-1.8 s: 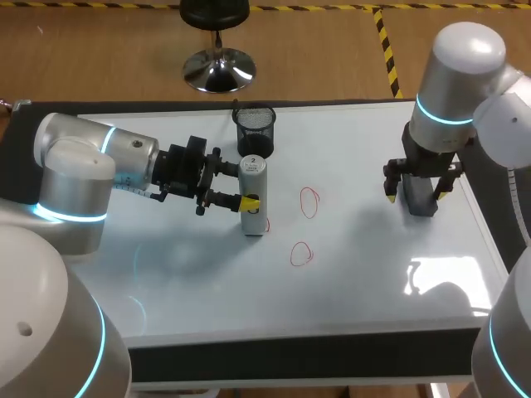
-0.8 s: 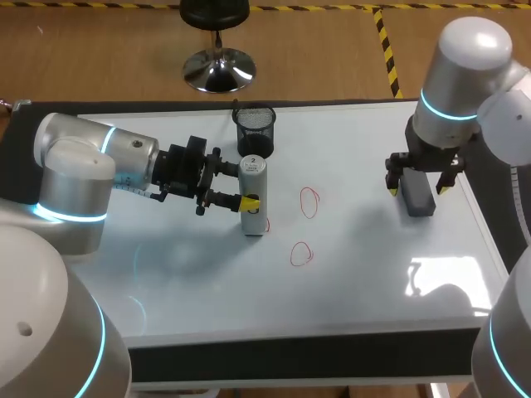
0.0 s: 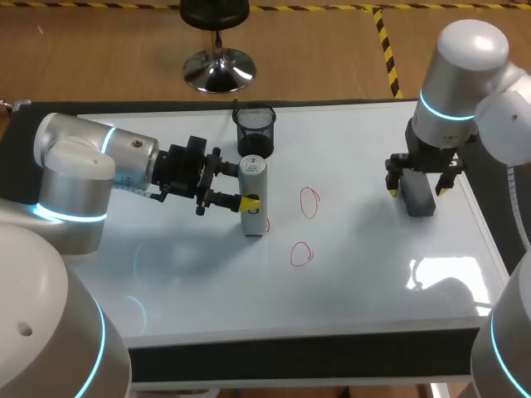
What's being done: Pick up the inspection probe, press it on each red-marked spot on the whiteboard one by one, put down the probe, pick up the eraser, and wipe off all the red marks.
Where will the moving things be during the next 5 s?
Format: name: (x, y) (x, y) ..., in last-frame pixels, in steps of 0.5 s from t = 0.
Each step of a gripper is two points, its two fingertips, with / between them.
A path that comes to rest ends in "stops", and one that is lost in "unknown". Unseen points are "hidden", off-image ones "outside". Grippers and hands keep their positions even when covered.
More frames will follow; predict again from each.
grey corded inspection probe: (253, 196) (253, 196) (253, 196) (254, 195) (256, 194) (256, 185) (250, 184) (234, 187) (213, 187) (194, 188) (175, 188)
robot's left gripper: (263, 183)/(260, 202) (263, 183)/(260, 202) (263, 183)/(260, 202) (263, 183)/(260, 202) (267, 182)/(263, 201) (267, 169)/(263, 188) (262, 170)/(258, 189) (247, 171)/(242, 192) (224, 172)/(220, 193) (206, 173)/(202, 194) (186, 171)/(183, 193)

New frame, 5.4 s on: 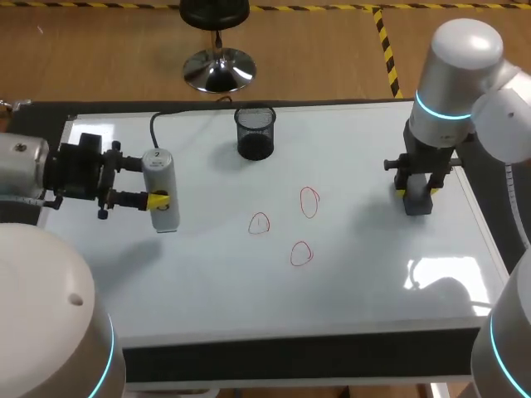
grey corded inspection probe: (161, 190) (146, 191) (140, 194) stops
dark grey whiteboard eraser: (417, 190) (417, 190) (417, 190) (407, 193) (397, 208) (395, 214) (375, 225) (342, 233) (308, 234) (283, 233) (264, 233)
robot's left gripper: (172, 173)/(170, 195) (156, 174)/(155, 196) (149, 176)/(149, 198) stops
robot's right gripper: (403, 195)/(425, 194) (403, 195)/(425, 194) (403, 195)/(425, 194) (393, 193)/(415, 193) (378, 214)/(401, 214) (380, 217)/(404, 216) (363, 229)/(387, 230) (330, 237)/(353, 237) (293, 236)/(316, 235) (264, 235)/(287, 235) (244, 236)/(267, 236)

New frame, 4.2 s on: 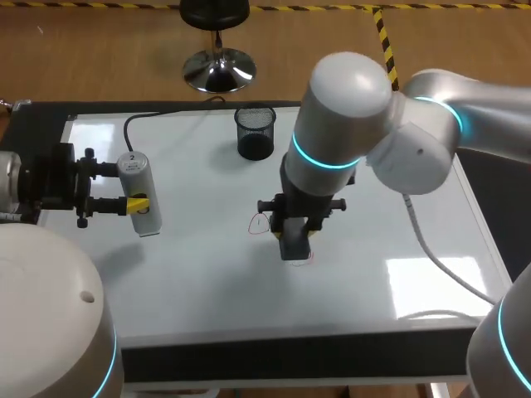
dark grey whiteboard eraser: (294, 233) (275, 233) (257, 234) (241, 234) (236, 232) (236, 231) (252, 226) (266, 222) (266, 221) (255, 223) (250, 226)
robot's right gripper: (280, 236)/(303, 235) (257, 236)/(279, 236) (236, 236)/(258, 236) (226, 236)/(248, 237) (217, 233)/(239, 234) (221, 234)/(243, 235) (240, 229)/(262, 231) (255, 224)/(277, 226) (253, 219)/(275, 221) (241, 226)/(264, 228) (235, 230)/(257, 231)

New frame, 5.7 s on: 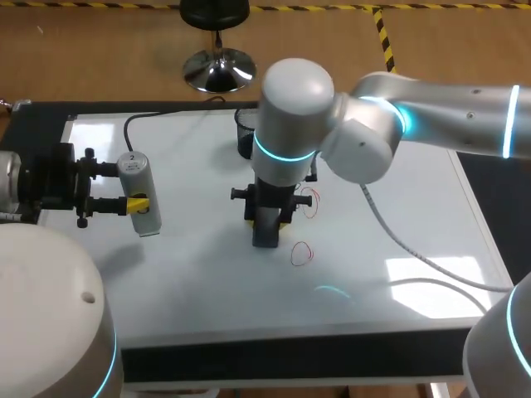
grey corded inspection probe: (139, 194) (139, 194) (139, 194) (139, 194) (139, 194) (139, 194) (140, 194) (144, 195) (166, 195) (193, 194) (225, 195)
dark grey whiteboard eraser: (267, 222) (277, 214) (303, 202) (337, 200) (366, 204) (387, 210) (394, 212) stops
robot's left gripper: (148, 176)/(148, 198) (148, 176)/(148, 198) (148, 176)/(148, 198) (148, 176)/(148, 198) (148, 176)/(148, 198) (148, 176)/(148, 198) (148, 176)/(148, 198) (151, 177)/(151, 199) (173, 174)/(172, 197) (202, 176)/(200, 199) (236, 179)/(232, 201)
robot's right gripper: (255, 224)/(277, 227) (265, 216)/(287, 218) (290, 204)/(313, 206) (322, 201)/(346, 202) (352, 210)/(376, 211) (373, 213)/(398, 215) (378, 214)/(402, 216) stops

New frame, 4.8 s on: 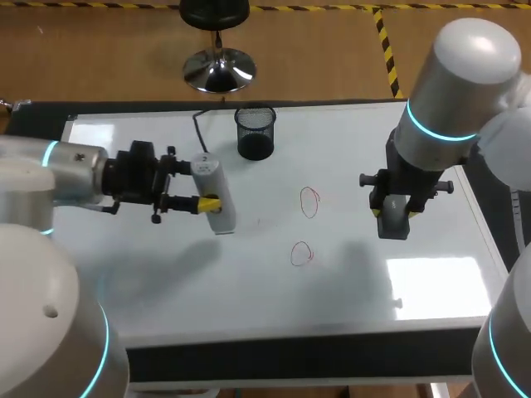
grey corded inspection probe: (213, 193) (241, 197) (259, 201) (269, 205) (282, 207) (294, 210) (300, 214) (301, 218) (302, 221) stops
robot's left gripper: (223, 176)/(220, 199) (252, 181)/(247, 202) (269, 184)/(265, 205) (281, 187)/(278, 208) (294, 193)/(291, 213) (307, 194)/(303, 214) (312, 198)/(309, 218) (312, 204)/(309, 223) (313, 209)/(310, 229) stops

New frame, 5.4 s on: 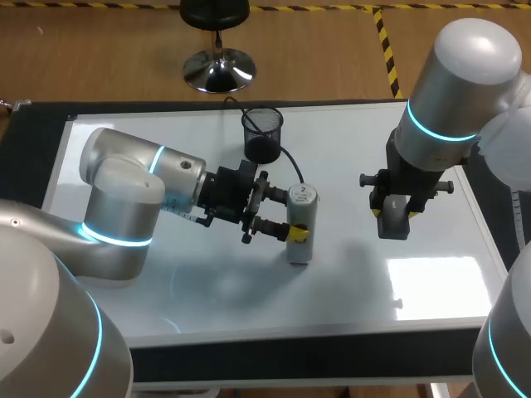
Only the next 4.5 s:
grey corded inspection probe: (301, 224) (301, 224) (299, 224) (295, 223) (293, 213) (283, 213) (258, 216) (237, 211) (214, 218) (192, 216)
robot's left gripper: (312, 211)/(309, 232) (312, 211)/(309, 232) (311, 211)/(308, 232) (307, 208)/(304, 229) (304, 198)/(301, 220) (294, 198)/(290, 220) (270, 200)/(265, 222) (248, 195)/(244, 217) (225, 201)/(222, 224) (204, 199)/(202, 223)

